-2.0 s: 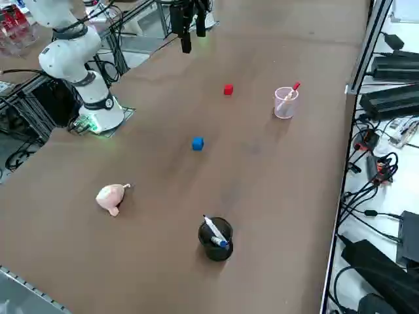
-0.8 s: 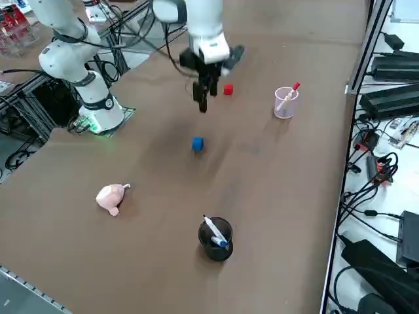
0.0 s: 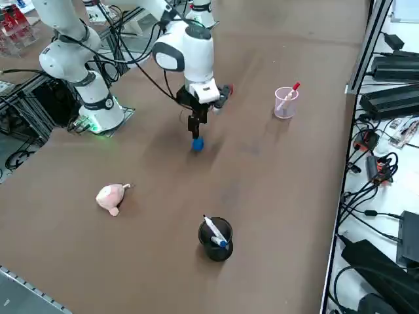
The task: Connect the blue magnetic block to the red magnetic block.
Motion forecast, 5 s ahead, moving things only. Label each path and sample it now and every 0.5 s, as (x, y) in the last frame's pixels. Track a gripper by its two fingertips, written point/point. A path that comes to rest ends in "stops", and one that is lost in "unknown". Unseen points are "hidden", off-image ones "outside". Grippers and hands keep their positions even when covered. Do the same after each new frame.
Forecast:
blue magnetic block: (198, 144) (198, 144) (198, 144) (202, 142) (208, 139) (211, 138) stops
gripper: (196, 138)/(204, 123) (196, 147)/(204, 132) (194, 150)/(201, 138) (198, 148)/(202, 141) (208, 141)/(211, 134) (210, 145)/(214, 137) (210, 147)/(215, 137) (211, 140)/(218, 125) (219, 105)/(224, 92) (227, 91)/(232, 80) (231, 86)/(235, 75)

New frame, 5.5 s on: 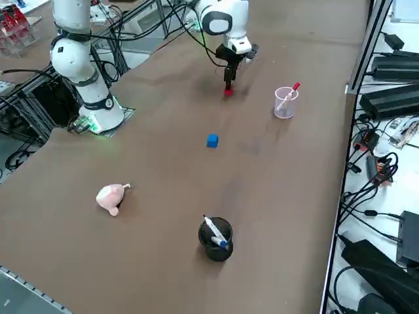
red magnetic block: (228, 90) (228, 90) (228, 90) (228, 90) (232, 91) (235, 92) (236, 98) (230, 114) (220, 124) (217, 128) (215, 131)
gripper: (228, 90)/(234, 80) (229, 92)/(235, 83) (229, 91)/(235, 81) (227, 95)/(233, 85) (229, 94)/(233, 89) (232, 91)/(241, 87) (230, 101)/(241, 102) (224, 120)/(235, 122) (215, 128)/(225, 131) (211, 131)/(221, 134) (209, 135)/(219, 138)

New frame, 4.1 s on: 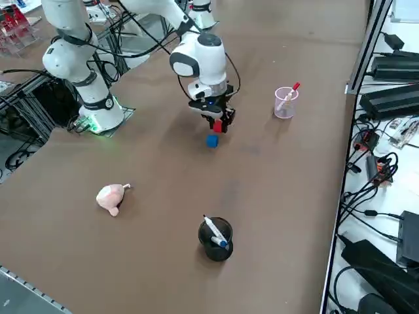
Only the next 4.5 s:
red magnetic block: (218, 126) (216, 129) (214, 131) (213, 134) stops
gripper: (214, 129)/(224, 132) (210, 132)/(220, 135) (209, 136)/(219, 139) (208, 137)/(219, 140) (204, 132)/(225, 136) (205, 114)/(228, 117) (210, 85)/(235, 81) (204, 74)/(225, 60) (197, 61)/(213, 45) (190, 43)/(204, 28)

